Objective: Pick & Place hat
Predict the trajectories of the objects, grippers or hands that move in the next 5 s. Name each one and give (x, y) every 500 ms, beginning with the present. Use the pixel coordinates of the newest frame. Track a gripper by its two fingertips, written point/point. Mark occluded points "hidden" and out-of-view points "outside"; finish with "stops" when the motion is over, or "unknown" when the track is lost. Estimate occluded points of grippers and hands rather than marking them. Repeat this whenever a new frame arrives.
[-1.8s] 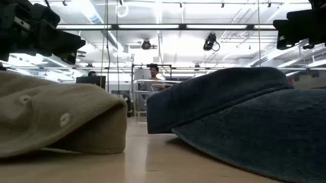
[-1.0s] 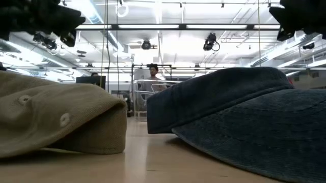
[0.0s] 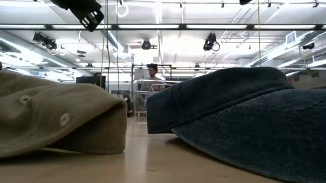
tan cap: (48, 117) (48, 117) (48, 117) (51, 118) (53, 120) (60, 59) (57, 30) (46, 64) (48, 87) (48, 103) (48, 107)
robot's left gripper: (98, 7)/outside (77, 41)/(67, 33) (74, 86)/(64, 84) (61, 83)/(38, 75) (62, 106)/(40, 106) (83, 44)/(83, 44) (85, 24)/(84, 24) (67, 48)/(67, 48) (82, 85)/(82, 85) (78, 99)/(76, 101) (83, 93)/(77, 99)
robot's right gripper: outside (219, 2)/(212, 9) (216, 6)/(210, 14) (218, 10)/(212, 17) stops

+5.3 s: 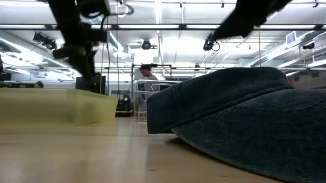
tan cap: hidden hidden hidden hidden (218, 67) (181, 66) (181, 56) (179, 52) (155, 44) (108, 42) (82, 60)
robot's left gripper: (95, 75)/(91, 79) (121, 53)/(121, 55) (122, 53)/(122, 54) (127, 50)/(126, 48) (159, 19)/(160, 10) (174, 50)/(175, 45) (170, 59)/(170, 55) (168, 59)/(168, 58) (153, 60)/(153, 60) (100, 38)/(100, 38) (74, 54)/(75, 55)
robot's right gripper: (215, 37)/(215, 42) (246, 84)/(251, 86) (255, 108)/(260, 109) (249, 107)/(249, 107) (209, 55)/(209, 55) (173, 55)/(173, 55) (171, 45)/(171, 45) (171, 45)/(171, 45) (176, 45)/(177, 49) (181, 51)/(183, 55) (181, 51)/(182, 55)

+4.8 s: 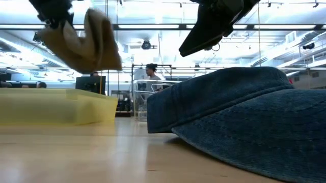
tan cap: (86, 45) (75, 82) (64, 97) (65, 93) stops
tan cap: hidden hidden hidden hidden hidden hidden hidden hidden hidden (294, 79) (241, 67)
blue denim visor: (250, 122) (250, 122) (250, 122) (250, 122) (250, 122) (250, 122) (250, 122) (250, 122) (250, 122) (238, 122) (220, 122)
robot's left gripper: (80, 46)/(80, 46) (71, 77)/(71, 78) (59, 99)/(60, 101) (60, 85)/(61, 90) (89, 62)/(91, 61) (98, 52)/(98, 49) (98, 52)/(98, 48) (98, 52)/(98, 48) (99, 51)/(99, 48) (108, 42)/(109, 36) (146, 15)/(147, 4)
robot's right gripper: (181, 51)/(182, 55) (181, 51)/(182, 54) (181, 51)/(182, 55) (181, 51)/(182, 55) (188, 49)/(187, 54) outside/(320, 63) outside outside outside outside (211, 54)/(211, 54)

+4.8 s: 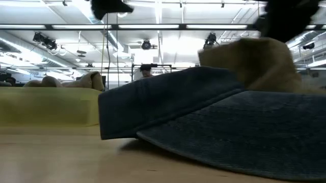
tan cap: (257, 71) (217, 60) (193, 57) (192, 66) (170, 61) (126, 46) (81, 53) (68, 77) (58, 80) (57, 83) (53, 90)
blue denim visor: (220, 122) (219, 122) (219, 122) (218, 122) (214, 122) (208, 122) stops
robot's left gripper: (132, 10)/outside (169, 14)/(174, 2) (177, 45)/(183, 37) (171, 59)/(174, 56) (170, 54)/(170, 54) (131, 21)/(131, 21) (83, 34)/(83, 34) (57, 89)/(57, 89) (54, 71)/(54, 73) (85, 52)/(87, 52) (54, 109)/(54, 109)
robot's right gripper: (249, 63)/(249, 63) (193, 50)/(193, 50) (180, 47)/(180, 47) (179, 41)/(179, 41) (183, 41)/(183, 43) (190, 42)/(189, 46) stops

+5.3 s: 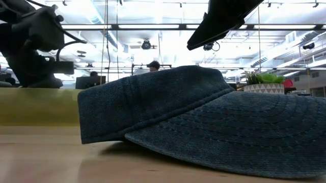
tan cap: (48, 98) (50, 91) stops
blue denim visor: (208, 122) (208, 122) (208, 122) (207, 124) (207, 127) (193, 106) (175, 81) (159, 70) (155, 93) (157, 106) (158, 107)
robot's left gripper: (53, 120)/(53, 120) (60, 93)/(61, 94) (80, 68)/(82, 69) (97, 60)/(98, 59) (117, 35)/(114, 28) (110, 49)/(107, 44) (111, 49)/(108, 45) (113, 47)/(111, 42) (113, 47)/(110, 42) (113, 47)/(110, 42) (69, 22)/(56, 5)
robot's right gripper: (190, 45)/(189, 48) (191, 44)/(190, 48) outside/(194, 5) (222, 59)/(196, 73) (231, 96)/(204, 104) (206, 54)/(203, 57) (179, 18)/(179, 18) (155, 63)/(155, 62) (152, 87)/(152, 86) (152, 88)/(153, 85) (144, 70)/(145, 66)

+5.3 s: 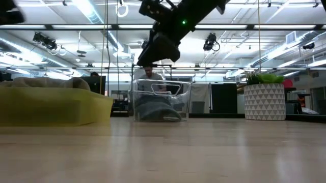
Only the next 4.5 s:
blue denim visor: hidden hidden hidden hidden hidden (108, 82) (149, 84) (176, 88) (187, 71) (187, 42)
robot's left gripper: outside outside outside outside (79, 80)/(78, 79) (124, 59)/(124, 58) (134, 54)/(133, 53) (137, 55)/(132, 50) (141, 55)/(135, 49) (140, 55)/(135, 50)
robot's right gripper: (140, 64)/(141, 59) (139, 62)/(140, 58) (138, 61)/(140, 58) (124, 45)/(125, 46) (122, 5)/(116, 14) (147, 47)/(137, 53) (152, 57)/(148, 61) (171, 71)/(170, 72) (224, 43)/(224, 43) (209, 17)/(209, 17)

